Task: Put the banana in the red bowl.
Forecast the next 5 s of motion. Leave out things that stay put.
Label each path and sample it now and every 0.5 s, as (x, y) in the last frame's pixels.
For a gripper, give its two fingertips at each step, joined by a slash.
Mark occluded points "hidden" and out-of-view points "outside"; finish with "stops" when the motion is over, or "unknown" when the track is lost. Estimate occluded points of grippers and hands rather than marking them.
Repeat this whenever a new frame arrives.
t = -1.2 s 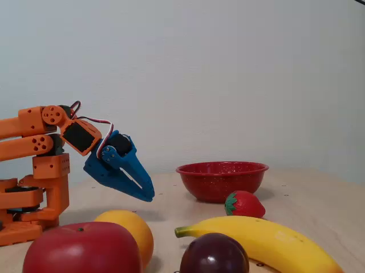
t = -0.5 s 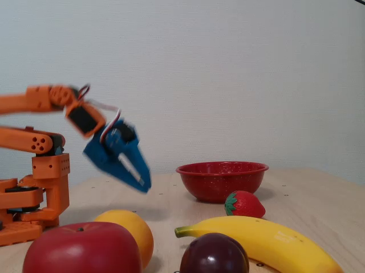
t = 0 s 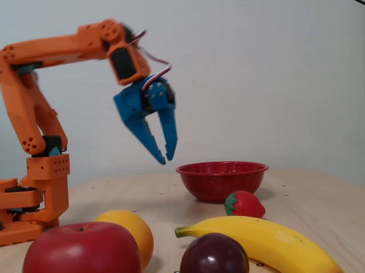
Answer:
yellow banana: (267, 241) (267, 241) (267, 241) (267, 241) (267, 241) (263, 241) (251, 239) (240, 212) (231, 111) (223, 98) (216, 128)
blue robot gripper: (164, 164)/(170, 160) (189, 160)/(198, 156) (205, 196)/(239, 182) (221, 233)/(279, 208) (236, 244)/(289, 220) (235, 257)/(290, 234) (230, 255)/(275, 234) (226, 229)/(262, 208) (228, 132)/(252, 106) (222, 114)/(237, 96) (214, 142)/(228, 127)

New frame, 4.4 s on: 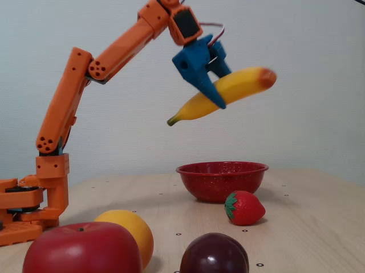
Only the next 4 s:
yellow banana: (224, 92) (217, 122) (210, 152) (218, 161) (228, 165) (237, 168) stops
blue robot gripper: (224, 108)/(238, 89) (216, 136)/(230, 121) (208, 164)/(221, 152) (205, 163)/(220, 152) (204, 154)/(221, 144) (201, 137)/(216, 128) (182, 106)/(186, 100) (141, 151)/(145, 145) (152, 189)/(155, 184)

